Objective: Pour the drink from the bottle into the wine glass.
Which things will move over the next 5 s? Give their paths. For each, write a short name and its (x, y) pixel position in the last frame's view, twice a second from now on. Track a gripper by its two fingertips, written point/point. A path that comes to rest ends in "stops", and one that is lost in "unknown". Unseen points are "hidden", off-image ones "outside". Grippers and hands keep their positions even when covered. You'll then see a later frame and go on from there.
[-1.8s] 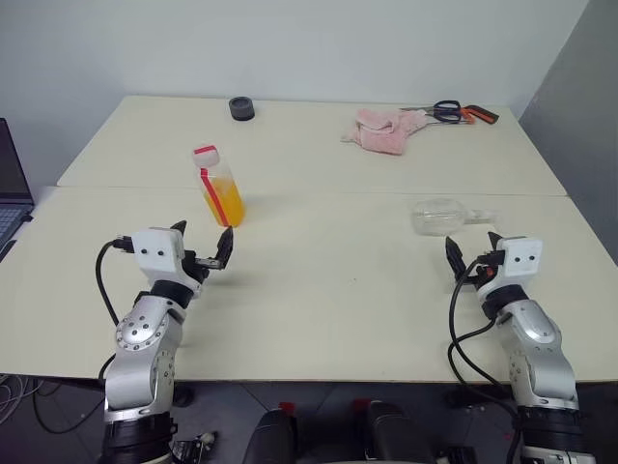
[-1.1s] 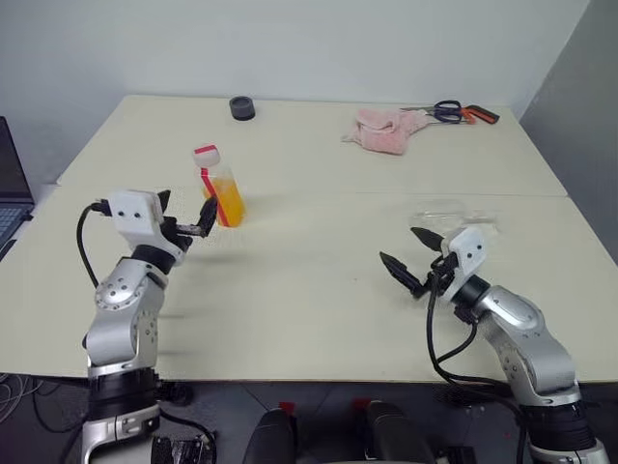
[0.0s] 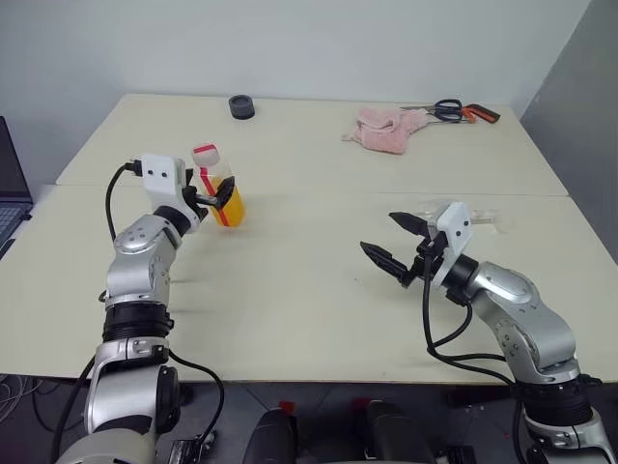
clear bottle of orange drink: (221, 191) (221, 191) (221, 191) (222, 192) (231, 192) (289, 207) (341, 227) (352, 238) (359, 244) (354, 246) (353, 245)
white bottle cap with red stripe: (206, 156) (206, 156) (206, 156) (206, 156) (218, 156) (281, 171) (340, 193) (354, 205) (362, 213) stops
left gripper: (192, 169)/(233, 176) (196, 168)/(238, 175) (198, 165)/(239, 172) (200, 169)/(233, 173) (211, 171)/(241, 174) (273, 183)/(301, 193) (332, 200)/(355, 220) (347, 210)/(365, 236) (356, 217)/(371, 246) (352, 219)/(371, 246) (351, 218)/(370, 246)
right gripper: (360, 242)/(388, 214) (350, 246)/(374, 211) (341, 253)/(363, 213) (340, 255)/(362, 215) (342, 254)/(363, 214) (363, 245)/(389, 208) (368, 235)/(398, 200) (350, 227)/(379, 192) (336, 218)/(363, 188) (338, 219)/(351, 196) (346, 223)/(352, 189)

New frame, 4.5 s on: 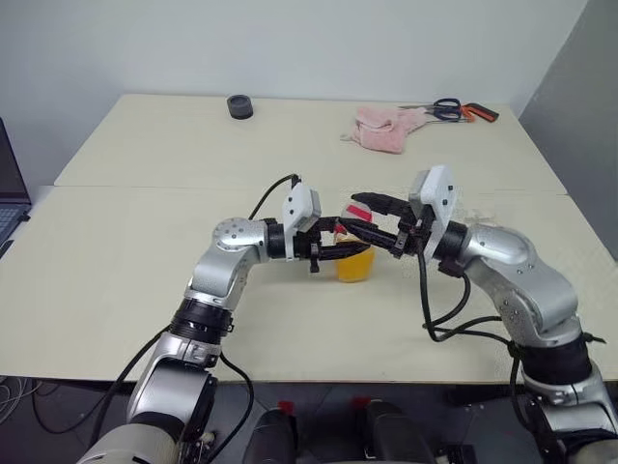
clear bottle of orange drink: (354, 246) (353, 245) (354, 241) (355, 237) (354, 238) (352, 235) (352, 237) (354, 233) (355, 229) stops
white bottle cap with red stripe: (357, 216) (358, 214) (359, 209) (361, 205) (360, 206) (357, 204) (357, 204) (360, 200) (362, 197) stops
left gripper: (352, 219)/(371, 246) (351, 218)/(370, 246) (353, 214)/(369, 241) (353, 210)/(369, 237) (352, 211)/(368, 238) (351, 209)/(367, 235) (351, 210)/(368, 237) (353, 206)/(369, 233) (354, 203)/(370, 229) stops
right gripper: (338, 219)/(351, 196) (346, 223)/(352, 189) (342, 214)/(370, 185) (335, 208)/(377, 184) (334, 202)/(376, 182) (337, 201)/(358, 187) (342, 212)/(350, 188) (343, 205)/(367, 184) (341, 201)/(378, 183) (343, 191)/(380, 177) (342, 190)/(367, 180)

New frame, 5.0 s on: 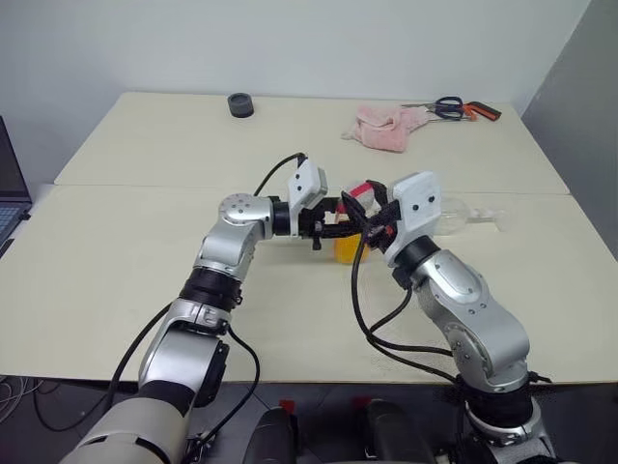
clear bottle of orange drink: (353, 227) (352, 227) (350, 228) (348, 231) (347, 233) (344, 232) stops
white bottle cap with red stripe: (358, 194) (355, 194) (352, 194) (351, 197) (351, 199) (347, 198) stops
left gripper: (352, 201)/(368, 226) (349, 201)/(366, 229) (347, 201)/(364, 230) (345, 204)/(362, 232) (345, 206)/(361, 233) (342, 204)/(358, 230) stops
right gripper: (342, 190)/(367, 180) (338, 210)/(360, 181) (334, 221)/(360, 180) (333, 212)/(368, 172) (335, 202)/(373, 163) (343, 203)/(381, 165) (353, 202)/(391, 166) (351, 207)/(388, 170) (342, 210)/(378, 172) (335, 207)/(371, 169) (332, 203)/(367, 163)

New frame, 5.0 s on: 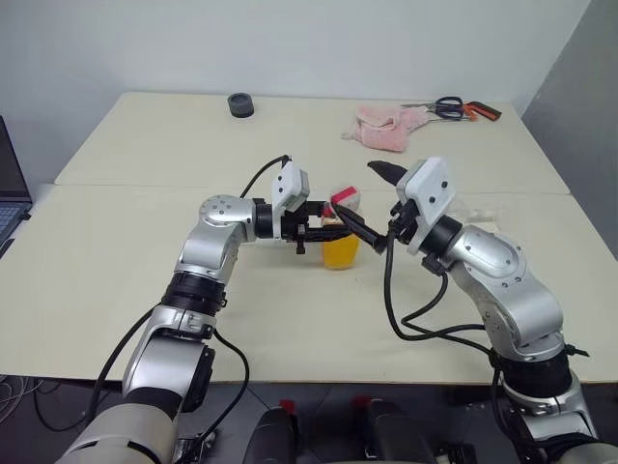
right gripper: (332, 203)/(367, 163) (319, 204)/(355, 163) (315, 208)/(351, 166) (338, 214)/(370, 174) (341, 210)/(373, 171) (340, 205)/(373, 166) (337, 206)/(369, 166) (333, 210)/(363, 171) (333, 215)/(362, 175) (340, 215)/(368, 175) (347, 211)/(376, 171)

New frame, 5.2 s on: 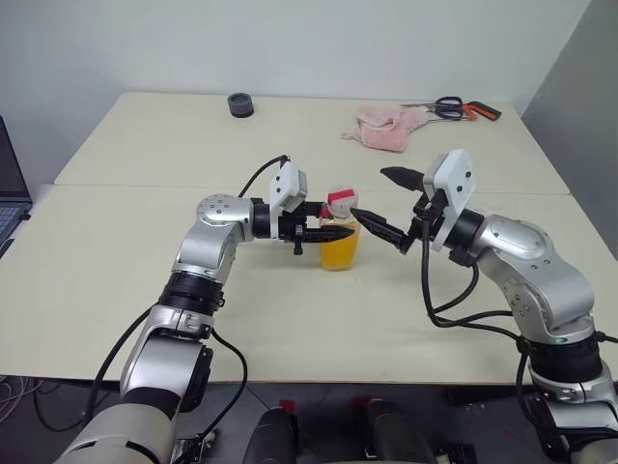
clear bottle of orange drink: (340, 233) (340, 233) (340, 233) (341, 234) (342, 236) (342, 237) (342, 237) (342, 237) (337, 236) (330, 229) (288, 210)
white bottle cap with red stripe: (342, 200) (342, 200) (342, 200) (343, 200) (344, 201) (344, 202) (344, 201) (343, 197) (429, 218) (451, 270) (450, 272)
left gripper: (338, 206)/(354, 231) (338, 205)/(354, 231) (338, 205)/(354, 230) (338, 206)/(355, 231) (339, 207)/(356, 233) (339, 208)/(356, 235) (339, 208)/(356, 235) (339, 208)/(356, 235) (334, 210)/(351, 236) (326, 204)/(345, 228) (278, 188)/(302, 204)
right gripper: (350, 209)/(380, 170) (346, 210)/(376, 171) (343, 211)/(372, 171) (338, 214)/(366, 173) (334, 214)/(360, 174) (329, 212)/(354, 174) (330, 207)/(344, 184) (330, 200)/(345, 183) (416, 220)/(435, 208) (439, 272)/(462, 259) (399, 269)/(427, 244)

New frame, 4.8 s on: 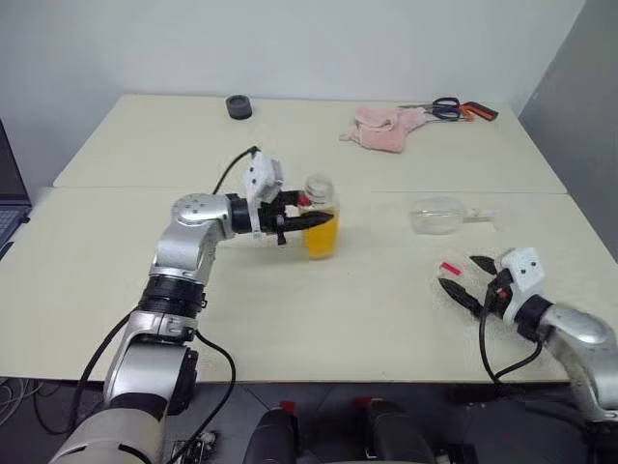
clear bottle of orange drink: (320, 218) (242, 198) (205, 188) (199, 187) (199, 187) (199, 187) (198, 187) (195, 188) (192, 188) (197, 187) (198, 187)
clear wine glass: (454, 217) (454, 217) (454, 217) (454, 217) (454, 217) (454, 217) (454, 217) (454, 217) (451, 211) (384, 192) (342, 184)
left gripper: (313, 194)/(334, 216) (225, 179)/(253, 187) (184, 171)/(215, 173) (174, 181)/(212, 186) (179, 209)/(219, 219) (227, 221)/(258, 244) (297, 221)/(314, 258) (324, 221)/(335, 263) (300, 224)/(315, 262) (265, 223)/(288, 255) (245, 208)/(272, 241)
right gripper: (438, 277)/(469, 256) (339, 257)/(364, 225) (292, 244)/(316, 209) (291, 244)/(315, 209) (326, 247)/(351, 212) (387, 243)/(407, 207) (452, 234)/(463, 197) (473, 223)/(479, 195) (469, 209)/(473, 195) (390, 204)/(397, 198) (339, 205)/(348, 202)

